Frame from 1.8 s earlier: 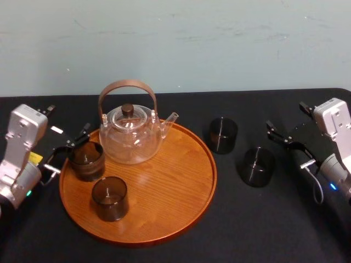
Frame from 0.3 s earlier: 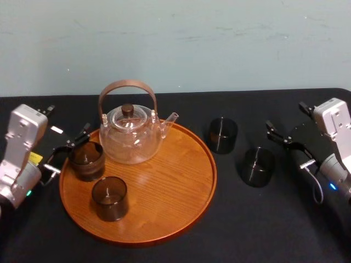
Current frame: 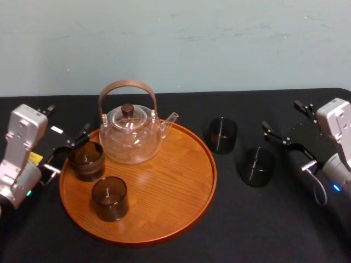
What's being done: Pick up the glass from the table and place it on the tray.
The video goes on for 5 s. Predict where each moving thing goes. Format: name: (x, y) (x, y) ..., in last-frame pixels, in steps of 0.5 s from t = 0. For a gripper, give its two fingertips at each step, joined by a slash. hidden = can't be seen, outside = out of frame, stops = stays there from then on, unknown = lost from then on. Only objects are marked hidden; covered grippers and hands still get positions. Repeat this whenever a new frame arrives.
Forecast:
robot's right gripper: (265, 121)/(296, 103) (255, 138)/(284, 118) (251, 158)/(280, 138) (258, 164)/(287, 146) (255, 172)/(284, 155) (254, 175)/(282, 159) (252, 171)/(278, 156) (242, 165)/(267, 151) (241, 165)/(265, 151) stops

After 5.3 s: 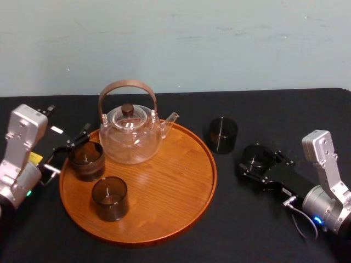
smoked glass cup: (257, 163) (257, 163) (257, 163) (257, 163) (254, 159) (234, 162) (208, 170) (186, 177) (172, 183) (165, 188) (162, 192)
robot's right gripper: (242, 164)/(265, 151) (242, 164)/(265, 151) (242, 164)/(265, 151) (242, 164)/(265, 151) (241, 159)/(264, 146) (218, 166)/(239, 148) (190, 176)/(210, 156) (169, 184)/(188, 162) (156, 189)/(174, 166) (150, 196)/(167, 173) (147, 199)/(165, 176)

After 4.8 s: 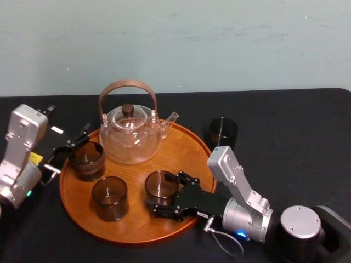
robot's right gripper: (147, 199)/(165, 176) (147, 199)/(165, 175) (149, 198)/(168, 172) (159, 182)/(179, 155) (188, 164)/(212, 138) (238, 156)/(265, 136) (257, 155)/(285, 140) (245, 151)/(271, 136) (229, 149)/(253, 133) (227, 139)/(250, 123) (219, 133)/(241, 117)

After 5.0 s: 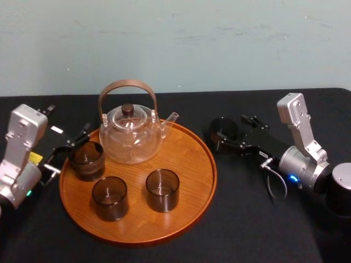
smoked glass cup: (223, 135) (223, 135) (223, 135) (223, 135) (224, 134) (224, 131) (220, 130) (209, 131) (198, 135) (188, 141) (182, 146)
robot's right gripper: (219, 133)/(241, 117) (212, 130)/(234, 114) (209, 131)/(231, 115) (211, 130)/(230, 116) (211, 130)/(230, 116) (212, 127)/(231, 112) (209, 124)/(229, 108) (197, 126)/(216, 109) (184, 132)/(203, 114) (174, 138)/(192, 120) (168, 142)/(186, 124)

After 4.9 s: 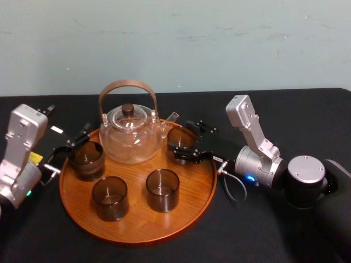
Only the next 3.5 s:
robot's right gripper: (169, 142)/(186, 124) (168, 145)/(186, 127) (170, 146)/(187, 128) (170, 148)/(189, 129) (173, 143)/(192, 123) (181, 135)/(201, 114) (211, 130)/(234, 111) (250, 125)/(277, 110)

